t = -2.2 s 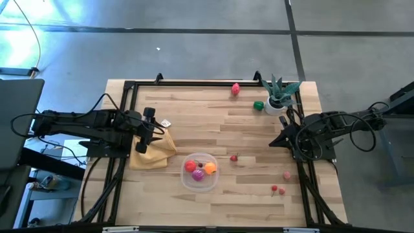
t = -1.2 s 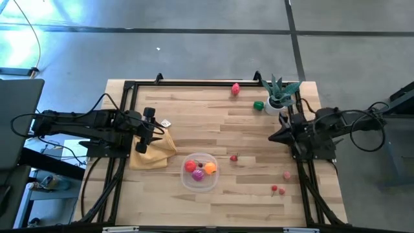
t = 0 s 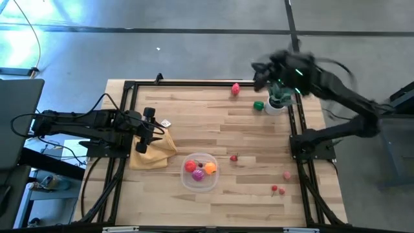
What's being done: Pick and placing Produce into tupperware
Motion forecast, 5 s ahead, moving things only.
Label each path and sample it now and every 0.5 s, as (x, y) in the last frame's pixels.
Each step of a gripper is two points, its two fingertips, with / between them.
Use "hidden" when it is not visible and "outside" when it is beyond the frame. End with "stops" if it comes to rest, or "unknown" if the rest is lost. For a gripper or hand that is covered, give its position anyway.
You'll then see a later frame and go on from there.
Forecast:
robot's right gripper: (252, 64)/(252, 64) (233, 57)/(233, 57) (240, 84)/(240, 84) (236, 87)/(240, 85) (231, 84)/(240, 82) (232, 85)/(241, 82) (231, 90)/(239, 87) (232, 95)/(241, 92) (233, 97)/(242, 95) stops

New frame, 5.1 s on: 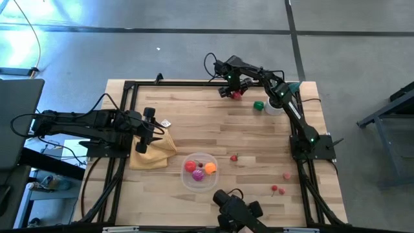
large pink-red strawberry: (237, 94) (236, 94) (236, 94) (234, 93) (221, 95) (209, 134) (204, 152) (201, 158) (200, 162) stops
robot's right gripper: (233, 100)/(241, 97) (233, 100)/(241, 97) (234, 100)/(241, 97) (232, 99)/(239, 96) (221, 99)/(226, 94) (207, 141)/(207, 130) (202, 164)/(201, 155) (200, 163)/(199, 154) (199, 168)/(198, 161) stops

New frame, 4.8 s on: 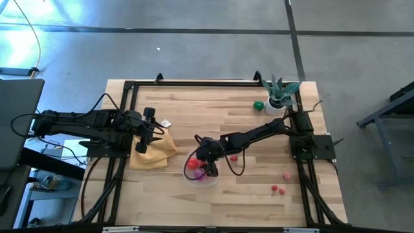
robot's right gripper: (200, 168)/(199, 158) (202, 166)/(201, 155) (230, 149)/(232, 138) (238, 153)/(241, 142) (235, 161)/(237, 150) (232, 163)/(234, 153) stops

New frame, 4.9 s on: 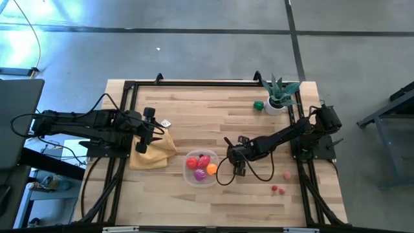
robot's right gripper: (233, 160)/(234, 155) (229, 160)/(230, 154) (214, 162)/(214, 155) (209, 166)/(208, 159) (208, 164)/(208, 158) (208, 163)/(208, 156) (212, 157)/(212, 149) (237, 138)/(239, 130) (268, 152)/(274, 147) (281, 169)/(289, 166) (284, 176)/(292, 174)

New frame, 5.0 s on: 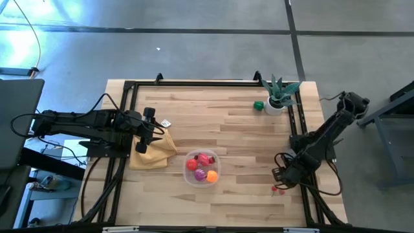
robot's right gripper: (284, 176)/(292, 174) (282, 176)/(290, 175) (282, 177)/(289, 176) (283, 176)/(288, 175) (283, 176)/(288, 175) (262, 170)/(266, 168) (236, 152)/(238, 147) (215, 156)/(216, 151) (210, 161)/(210, 156) stops

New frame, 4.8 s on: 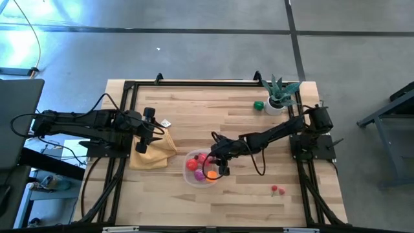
small pale pink berry: (211, 159) (210, 159) hidden (214, 168) stops
robot's right gripper: (209, 163)/(209, 158) (209, 162)/(208, 157) (208, 163)/(207, 157) (214, 161)/(214, 154) (249, 162)/(251, 156) (269, 175)/(274, 171) (272, 185)/(277, 182) (273, 188)/(278, 186) (277, 185)/(282, 183) (274, 181)/(279, 177) (269, 181)/(273, 175)

